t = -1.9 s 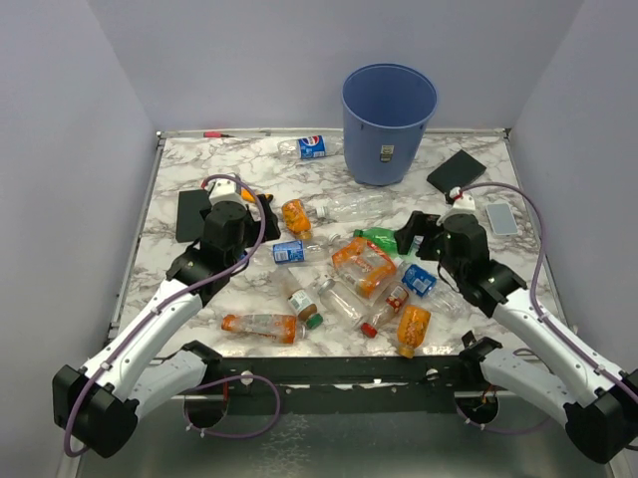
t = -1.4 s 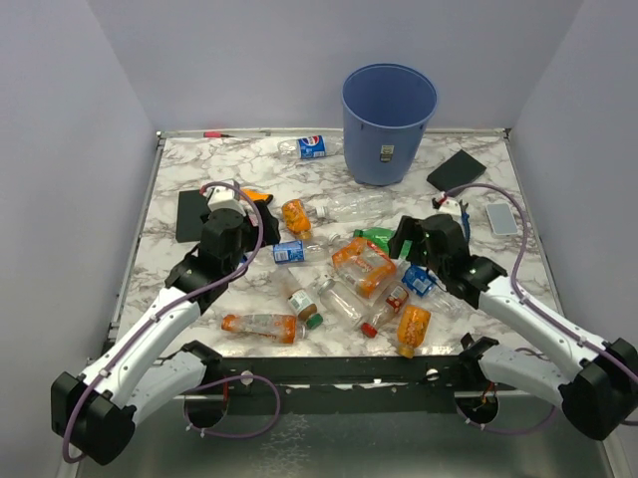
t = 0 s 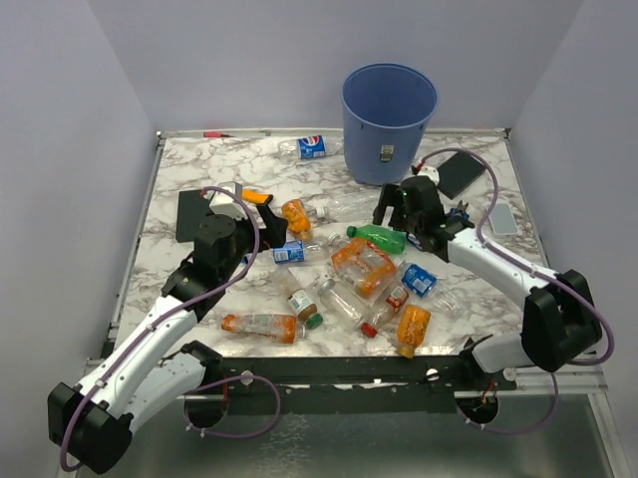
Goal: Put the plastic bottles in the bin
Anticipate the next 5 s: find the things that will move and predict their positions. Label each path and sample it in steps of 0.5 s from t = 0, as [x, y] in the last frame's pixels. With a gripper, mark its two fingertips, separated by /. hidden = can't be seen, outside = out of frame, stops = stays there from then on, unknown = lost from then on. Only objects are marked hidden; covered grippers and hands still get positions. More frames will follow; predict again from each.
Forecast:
green plastic bottle: [379, 238] [379, 238] [378, 239] [378, 239] [370, 225] [361, 216] [352, 208] [347, 207] [348, 207] [337, 212] [321, 224]
large wide orange-label bottle: [363, 266] [360, 270] [358, 275] [355, 280] stops
clear bottle with silver cap: [342, 301] [338, 305] [334, 309] [330, 314] stops
robot's left gripper: [252, 222]/[286, 220] [253, 223]/[286, 221] [254, 224]/[287, 222] [254, 223]/[287, 222] [272, 221]/[301, 220] [322, 230]/[341, 243] [338, 229]/[359, 248] [345, 224]/[363, 239] [348, 226]/[360, 236] [335, 230]/[349, 244] [314, 240]/[329, 257]
robot's right gripper: [376, 212]/[406, 218] [362, 228]/[391, 230] [362, 249]/[389, 248] [369, 243]/[387, 243] [366, 228]/[378, 223] [354, 217]/[358, 215] [345, 214]/[348, 213] [341, 215]/[343, 215] [341, 215]/[344, 214] [346, 213]/[362, 206] [343, 199]/[364, 194]

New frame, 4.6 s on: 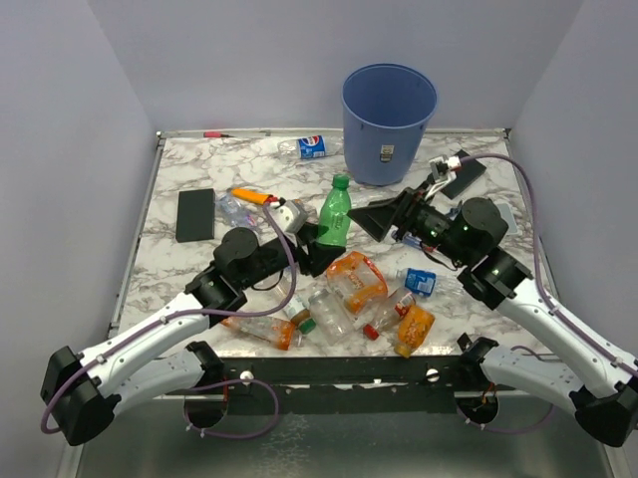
green plastic bottle: [335, 213] [319, 226] [319, 226] [318, 225] [329, 208] [356, 166] [383, 124] [399, 99] hidden hidden hidden
robot's left gripper: [331, 230]/[345, 246] [314, 239]/[328, 256] [314, 238]/[328, 255] [312, 238]/[327, 255] [297, 227]/[327, 252] [269, 218]/[305, 232] [257, 218]/[295, 228] [257, 219]/[295, 228] [257, 219]/[295, 229] [256, 218]/[295, 227] [284, 221]/[318, 236]
robot's right gripper: [349, 211]/[367, 204] [339, 199]/[359, 195] [321, 200]/[338, 197] [320, 201]/[326, 200] [339, 174]/[347, 173] [457, 67]/[468, 71] [425, 52]/[435, 56] [401, 79]/[417, 86] [395, 73]/[421, 83] [386, 143]/[411, 140] [394, 248]/[416, 256]

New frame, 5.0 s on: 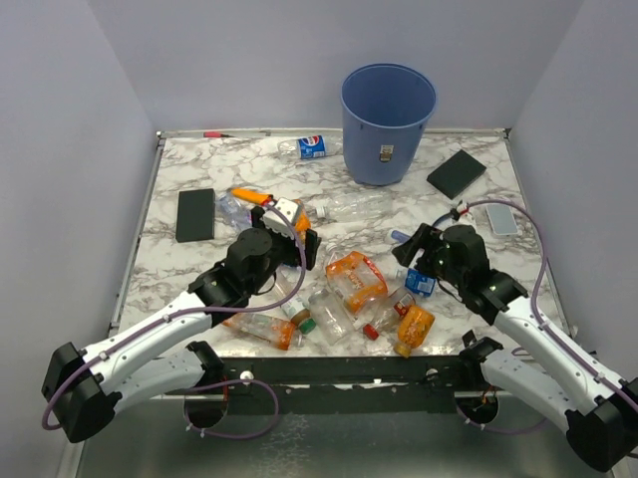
large wide orange-label bottle: [355, 280] [355, 280] [355, 280] [355, 280] [347, 280] [350, 255] [356, 229] [359, 226] [363, 226] [362, 221] [353, 218]
slim orange-label bottle: [260, 329] [260, 329] [260, 329] [260, 329] [255, 337] stops
brownish bottle with green cap: [290, 302] [290, 302] [290, 302] [290, 302] [284, 307] [271, 313] [262, 317] stops
robot's left gripper: [285, 222]/[320, 237] [286, 227]/[320, 242] [276, 226]/[312, 237] [279, 232]/[313, 244] [280, 232]/[314, 244] [279, 227]/[315, 238] [306, 212]/[336, 228] [331, 216]/[352, 235] [327, 212]/[348, 228] [339, 222]/[355, 239] [355, 239]/[362, 254]
robot's right gripper: [395, 249]/[417, 258] [383, 243]/[407, 250] [349, 214]/[370, 221] [348, 262]/[370, 263] [355, 269]/[363, 269] [363, 249]/[368, 248] [372, 222]/[377, 220] [377, 219]/[380, 217] [384, 219]/[387, 216] [384, 212]/[387, 209] [373, 209]/[376, 206]

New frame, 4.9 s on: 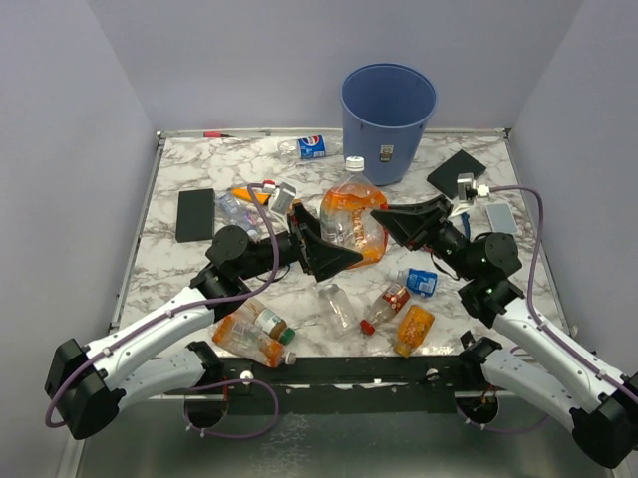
large wide orange-label bottle: [354, 216] [350, 222] [320, 201] [312, 210] [309, 215] [310, 217] [311, 218] [341, 196] [380, 133] [410, 89] [416, 80]
robot's left gripper: [353, 235]/[362, 253] [354, 241]/[361, 251] [318, 217]/[333, 229] [308, 229]/[323, 243] [308, 230]/[323, 243] [310, 233]/[325, 246] [311, 235]/[325, 247] [294, 220]/[325, 244] [287, 215]/[319, 237] [281, 216]/[315, 234] [280, 216]/[315, 234]
robot's right gripper: [375, 208]/[377, 205] [368, 211]/[378, 200] [375, 191]/[394, 176] [352, 170]/[374, 158] [309, 184]/[330, 174] [296, 187]/[313, 179] [302, 185]/[311, 181] [330, 171]/[340, 167] [393, 87]/[407, 85] [437, 46]/[449, 51] [464, 13]/[474, 20]

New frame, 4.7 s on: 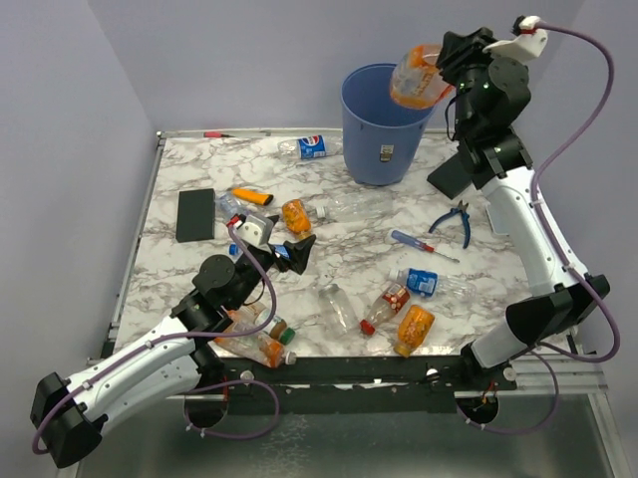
large wide orange-label bottle: [423, 76] [412, 83] [401, 90] [392, 106] [385, 119] hidden hidden hidden hidden hidden hidden
robot's left gripper: [280, 216]/[314, 234] [282, 217]/[316, 235] [284, 218]/[318, 237] [284, 219]/[318, 237] [286, 219]/[319, 238] [287, 220]/[320, 239] [271, 218]/[307, 230] [275, 219]/[311, 230] [242, 239]/[268, 218] [252, 263]/[265, 233] [254, 272]/[268, 242]
robot's right gripper: [452, 34]/[463, 40] [439, 27]/[449, 32] [421, 50]/[430, 55] [395, 88]/[404, 92] [381, 101]/[399, 108] [390, 60]/[415, 71] [382, 156]/[403, 159] [380, 244]/[399, 247] [380, 251]/[398, 254] stops

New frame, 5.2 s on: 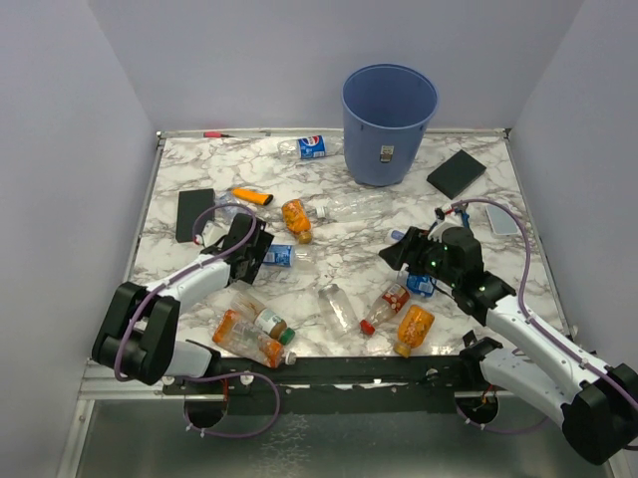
blue-label bottle with blue cap: [277, 255] [277, 241] [286, 226] [325, 220] [330, 241] [332, 249] [332, 249] [340, 222] [397, 120] [424, 72] [416, 97]
robot's left gripper: [256, 267]/[269, 240] [260, 256]/[267, 244] [261, 210]/[271, 203] [329, 219]/[339, 230] [329, 235]/[337, 248] [330, 232]/[339, 245] [329, 234]/[338, 246] [318, 221]/[344, 249] [276, 201]/[313, 216] [252, 203]/[292, 208] [252, 204]/[291, 209]
robot's right gripper: [381, 252]/[399, 255] [381, 252]/[399, 255] [380, 218]/[398, 218] [364, 218]/[379, 212] [352, 213]/[367, 206] [333, 214]/[349, 207] [333, 213]/[338, 211] [340, 209]/[347, 207] [440, 68]/[453, 69] [447, 36]/[458, 40] [424, 71]/[434, 73]

